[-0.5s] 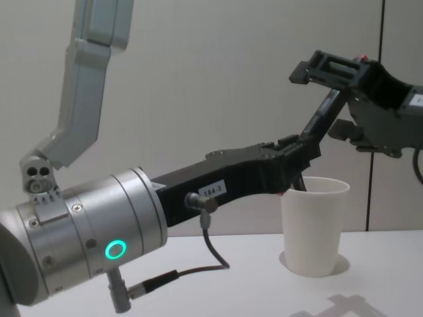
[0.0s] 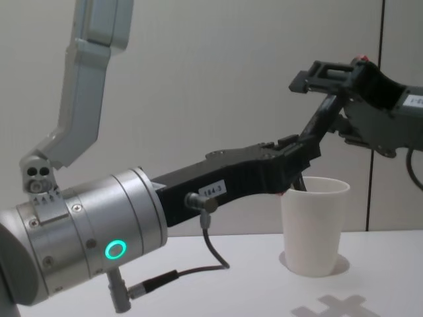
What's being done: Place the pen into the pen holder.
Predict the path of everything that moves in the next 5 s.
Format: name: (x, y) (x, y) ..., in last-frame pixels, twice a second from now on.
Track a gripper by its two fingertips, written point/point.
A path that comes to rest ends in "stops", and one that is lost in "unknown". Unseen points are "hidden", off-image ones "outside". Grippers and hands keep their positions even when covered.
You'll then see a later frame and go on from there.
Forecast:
black marker with red ends: (322, 125) (322, 125) (321, 125) (329, 118) (343, 108) (357, 97) (379, 81) (407, 61) (403, 53) (393, 51) (360, 78)
left gripper: (313, 146)/(294, 145) (318, 146)/(292, 145) (322, 145)/(289, 145) (327, 146)/(285, 145) (333, 146)/(280, 145) (339, 146)/(274, 145) stops
right gripper: (296, 83)/(332, 124) (300, 88)/(326, 119) (304, 94)/(321, 114) (315, 91)/(327, 107) (329, 82)/(340, 99) (343, 74)/(354, 90) (368, 55)/(378, 72) (399, 29)/(409, 46) (395, 22)/(406, 32) (383, 23)/(396, 27) (345, 60)/(359, 61)

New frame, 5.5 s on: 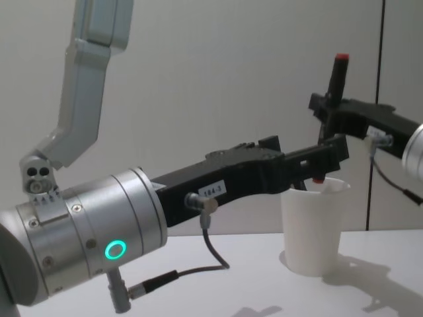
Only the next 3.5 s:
black marker with red ends: (330, 119) (328, 175) (327, 209) stops
left gripper: (342, 147)/(272, 145) (342, 147)/(272, 145) (342, 147)/(272, 145) (342, 147)/(272, 145) (333, 151)/(265, 148) (294, 165)/(229, 155) (251, 171)/(188, 153) (222, 167)/(159, 146)
right gripper: (315, 103)/(330, 103) (297, 117)/(326, 115) (290, 119)/(331, 117) (301, 105)/(349, 105) (310, 102)/(364, 103) (329, 128)/(385, 126) (351, 158)/(411, 152) (363, 171)/(421, 163)

